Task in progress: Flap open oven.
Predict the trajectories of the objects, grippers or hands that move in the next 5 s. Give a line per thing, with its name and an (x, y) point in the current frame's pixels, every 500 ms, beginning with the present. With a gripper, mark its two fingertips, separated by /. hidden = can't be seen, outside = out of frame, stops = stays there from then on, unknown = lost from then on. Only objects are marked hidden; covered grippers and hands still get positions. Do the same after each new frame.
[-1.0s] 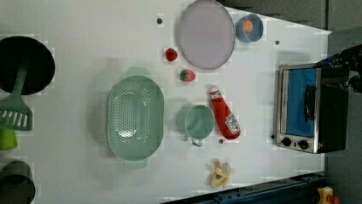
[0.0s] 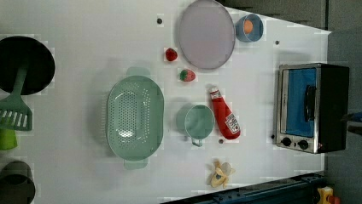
blue toaster oven door: (300, 103) (300, 103) (300, 103) (300, 103) (300, 103) (300, 103) (299, 103) (297, 103) (293, 102) (281, 102) (270, 101)
robot gripper: (343, 117)/(340, 119) (330, 120)/(333, 125) (348, 112)/(347, 115) (336, 108)/(336, 111) (321, 104)/(321, 107) (315, 100)/(315, 103) (311, 99)/(311, 102) (305, 100)/(305, 102) (294, 99)/(294, 102) (272, 99)/(272, 102) (254, 100)/(254, 103)

